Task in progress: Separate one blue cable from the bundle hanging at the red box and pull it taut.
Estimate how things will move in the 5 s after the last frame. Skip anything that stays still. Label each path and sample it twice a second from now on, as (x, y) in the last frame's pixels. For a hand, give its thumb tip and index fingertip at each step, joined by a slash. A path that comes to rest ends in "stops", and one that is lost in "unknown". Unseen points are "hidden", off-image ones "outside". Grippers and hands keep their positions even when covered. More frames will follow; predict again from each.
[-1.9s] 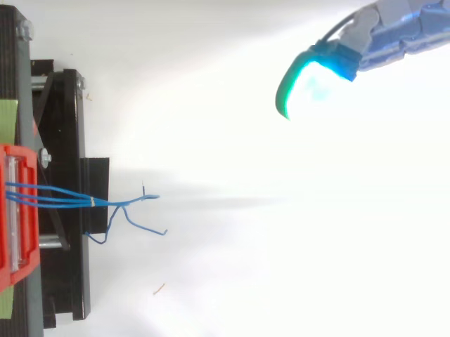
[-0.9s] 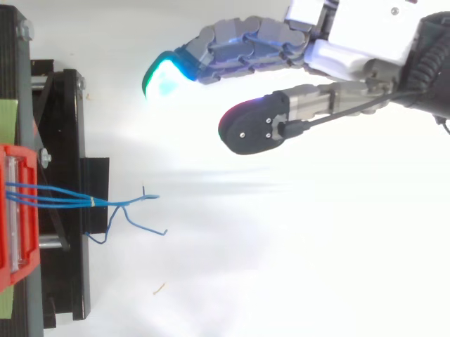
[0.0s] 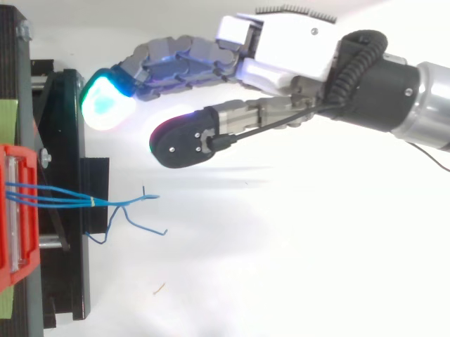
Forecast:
blue cable bundle: (88, 202) (88, 202) (88, 202) (88, 202) (88, 202) (88, 202) (89, 200) (91, 199) (94, 195) (100, 190) (103, 193)
robot hand with glowing fingertips: (150, 145)/(93, 126) (115, 156)/(67, 143) (120, 203)/(66, 188) (125, 220)/(69, 201) (130, 238)/(73, 215) (134, 251)/(75, 225) (132, 249)/(74, 226) (130, 246)/(74, 226) (126, 237)/(74, 225) (122, 224)/(76, 224) (125, 236)/(86, 231)

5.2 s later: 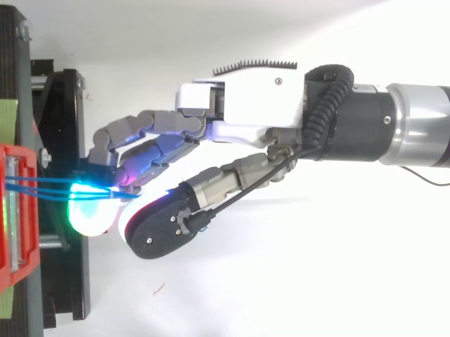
blue cable bundle: (104, 194) (106, 172) (102, 152) (95, 156) (95, 164) (97, 176) (100, 178) (99, 172) (101, 171) (104, 175) (107, 191)
robot hand with glowing fingertips: (126, 240)/(90, 233) (122, 201)/(99, 209) (115, 148)/(95, 180) (113, 153)/(86, 168) (114, 181)/(85, 186) (119, 209)/(91, 207) (125, 216)/(96, 213) (127, 198)/(97, 198) (129, 193)/(98, 190) (134, 201)/(101, 193) (138, 224)/(102, 211)

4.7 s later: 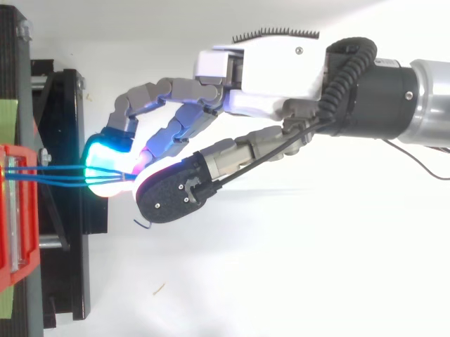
blue cable bundle: (105, 177) (108, 200) (112, 206) (115, 206) (118, 207) (119, 204) (119, 206) (119, 211) (120, 214) stops
robot hand with glowing fingertips: (136, 204)/(103, 194) (139, 238)/(101, 221) (144, 245)/(109, 228) (150, 245)/(120, 231) (155, 242)/(129, 231) (156, 227)/(133, 226) (158, 232)/(138, 229) (167, 247)/(141, 235) (167, 252)/(142, 239) (171, 257)/(144, 241) (175, 261)/(146, 242)

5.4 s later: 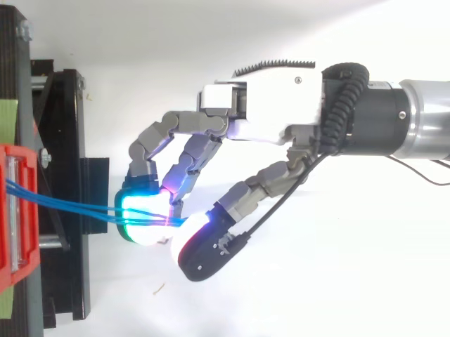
robot hand with glowing fingertips: (178, 264)/(147, 243) (170, 257)/(151, 243) (172, 261)/(153, 245) (174, 266)/(155, 246) (171, 263)/(157, 247) (168, 256)/(158, 247) (159, 244)/(156, 246) (161, 249)/(156, 245) (164, 253)/(156, 245) (173, 263)/(155, 246) (175, 265)/(157, 247)

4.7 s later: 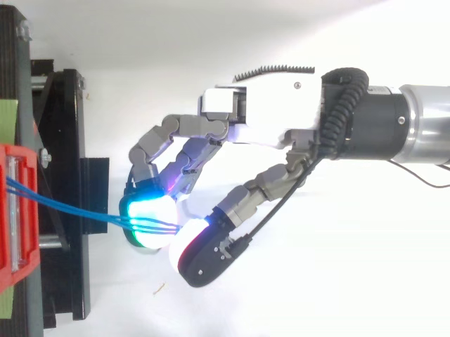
robot hand with glowing fingertips: (178, 269)/(155, 246) (173, 263)/(158, 247) (170, 259)/(161, 246) (173, 263)/(164, 244) (180, 269)/(168, 243) (180, 268)/(167, 245) (178, 266)/(164, 245) (173, 260)/(163, 244) (172, 262)/(165, 244) (176, 268)/(165, 248) (176, 271)/(164, 247)

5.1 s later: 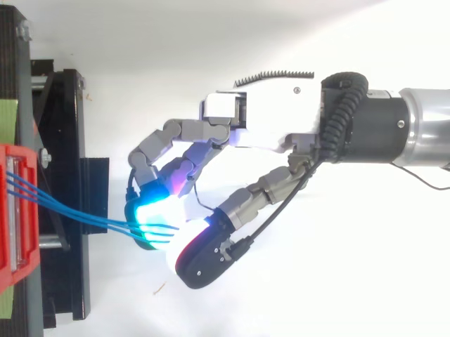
blue cable bundle: (123, 227) (117, 220) (116, 219) (115, 216) (114, 213) (114, 214) (115, 221) (115, 226) (115, 224) stops
robot hand with glowing fingertips: (175, 271)/(164, 247) (161, 253)/(148, 242) (159, 250)/(144, 239) (156, 238)/(136, 233) (157, 233)/(129, 230) (171, 261)/(144, 237) (148, 235)/(143, 247) (162, 261)/(142, 251) (169, 270)/(152, 254) (178, 278)/(158, 255) (184, 284)/(161, 256)

